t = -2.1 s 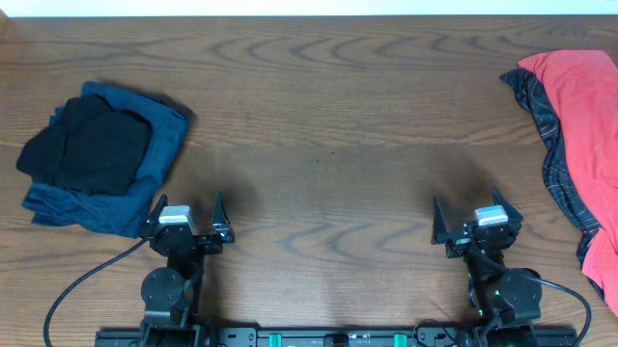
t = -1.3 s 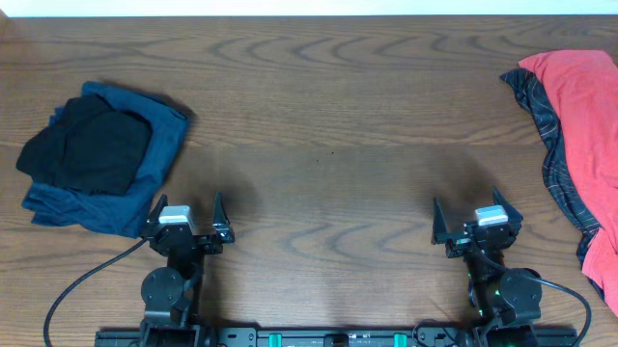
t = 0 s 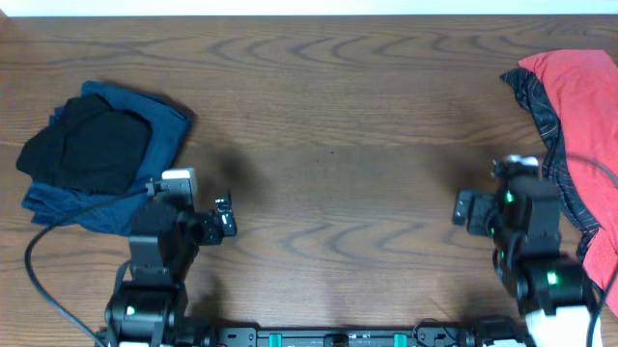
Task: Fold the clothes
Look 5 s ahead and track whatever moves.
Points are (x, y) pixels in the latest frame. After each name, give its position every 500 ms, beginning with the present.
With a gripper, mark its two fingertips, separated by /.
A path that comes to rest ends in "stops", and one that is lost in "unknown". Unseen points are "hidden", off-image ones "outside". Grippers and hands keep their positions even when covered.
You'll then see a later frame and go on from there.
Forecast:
coral red t-shirt: (591, 149) (591, 146) (591, 141) (589, 134) (589, 133) (589, 133) (589, 133) (584, 135) (572, 140) (560, 145) (521, 149)
dark navy patterned garment: (577, 176) (577, 176) (577, 176) (577, 176) (577, 176) (577, 176) (577, 176) (577, 176) (577, 176) (577, 176) (567, 184)
robot's right gripper: (462, 188)/(517, 194) (534, 209)/(575, 244) (587, 259)/(602, 294) (604, 260)/(610, 290) (595, 247)/(602, 276) (587, 257)/(593, 273) (595, 255)/(599, 268) (597, 262)/(597, 262) (599, 238)/(599, 238) (492, 119)/(492, 119) (340, 127)/(340, 127)

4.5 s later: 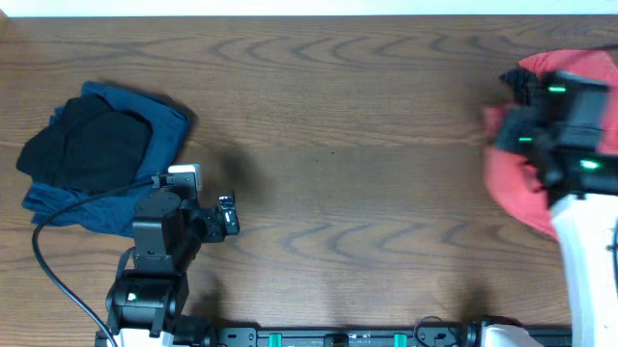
coral red t-shirt: (560, 145) (521, 149) (460, 147) (460, 147) (460, 147) (460, 149) (446, 149) (411, 148) (384, 146) (389, 143) (393, 158)
dark navy patterned garment: (577, 176) (567, 184) (546, 190) (546, 190) (546, 190) (546, 190) (536, 193) (512, 201) (494, 205) (514, 200) (565, 209)
robot's left gripper: (183, 196)/(232, 192) (183, 196)/(232, 192) (186, 194)/(234, 191) (222, 168)/(262, 162) (299, 163)/(333, 158) (345, 156)/(364, 154) (297, 151)/(298, 151) (238, 144)/(239, 144) (235, 144)/(236, 144) (233, 148)/(234, 148) (220, 153)/(221, 152)
robot's right gripper: (492, 119)/(492, 119) (340, 127)/(340, 127) (364, 104)/(412, 98) (477, 157)/(525, 178) (499, 170)/(543, 198) (497, 172)/(541, 200) (490, 161)/(528, 180) (483, 168)/(491, 171) (451, 198)/(451, 198) (514, 171)/(515, 172) (616, 245)/(616, 247)

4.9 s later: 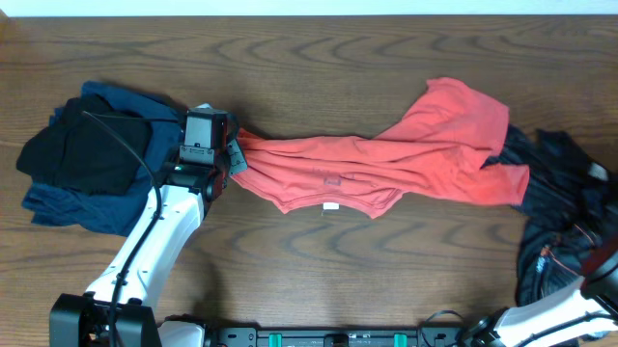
dark navy patterned garment: (564, 207) (570, 217) (570, 217) (570, 218) (570, 214) (570, 213) (570, 212) (571, 211) (585, 223) (599, 235) (601, 233)
robot's right gripper: (602, 228)/(603, 230) outside (512, 139)/(515, 140) (505, 173)/(508, 174) (553, 169)/(557, 171) outside (529, 134)/(554, 136) (517, 152)/(522, 153) (595, 168)/(601, 170) outside (596, 130)/(613, 142)

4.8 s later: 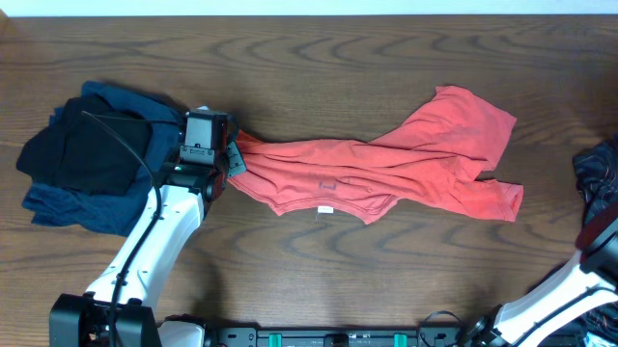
coral red t-shirt: (394, 162) (394, 163) (369, 151) (345, 139) (339, 138) (336, 140) (333, 143) (313, 153) (309, 153) stops
robot's left gripper: (219, 156)/(220, 155) (218, 166)/(219, 166) (209, 71)/(218, 69) (221, 148)/(264, 136) (281, 188)/(312, 181) (306, 184)/(321, 180) (288, 206)/(289, 205) (186, 178)/(187, 177) (182, 224)/(205, 205) (248, 231)/(264, 222) (271, 246)/(290, 236)
robot's right gripper: outside (521, 149)/(540, 158) (470, 146)/(487, 153) (470, 146)/(487, 153) (469, 149)/(487, 155) (469, 149)/(487, 156) (472, 151)/(486, 156) (459, 143)/(471, 145) (459, 144)/(471, 146) (462, 151)/(476, 153) (463, 153)/(478, 155)

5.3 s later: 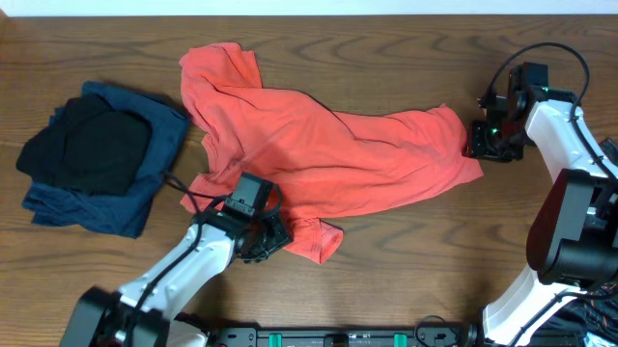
robot's left gripper: (278, 245)/(291, 236) (283, 258)/(283, 258) (271, 207)/(272, 207) (332, 202)/(332, 201) (301, 223)/(326, 214) (291, 238)/(309, 223) (283, 232)/(298, 215) (287, 226)/(299, 211) (295, 230)/(308, 215) (290, 221)/(301, 207) (289, 218)/(290, 217)

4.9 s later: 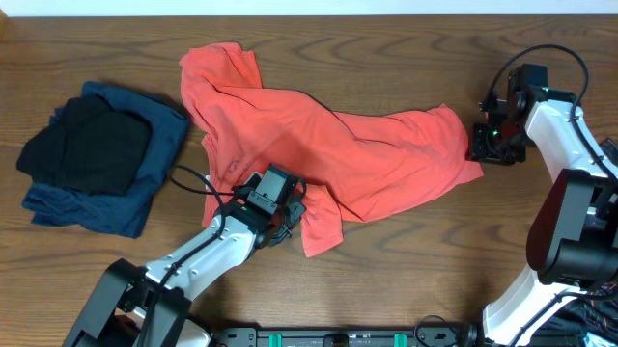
coral red t-shirt: (309, 155) (306, 159) (293, 168) (291, 170) (297, 170) (304, 170) (299, 165) stops
robot's left gripper: (292, 214)/(292, 213) (246, 237)/(247, 237) (195, 241)/(196, 240) stops
robot's right gripper: (467, 157)/(482, 159) (465, 174)/(481, 177) (452, 178)/(471, 183) (440, 181)/(440, 181) (482, 178)/(482, 178) (489, 188)/(489, 188) (480, 146)/(494, 151) (480, 190)/(498, 195) (459, 186)/(476, 192) (466, 213)/(466, 213) (502, 165)/(522, 175)

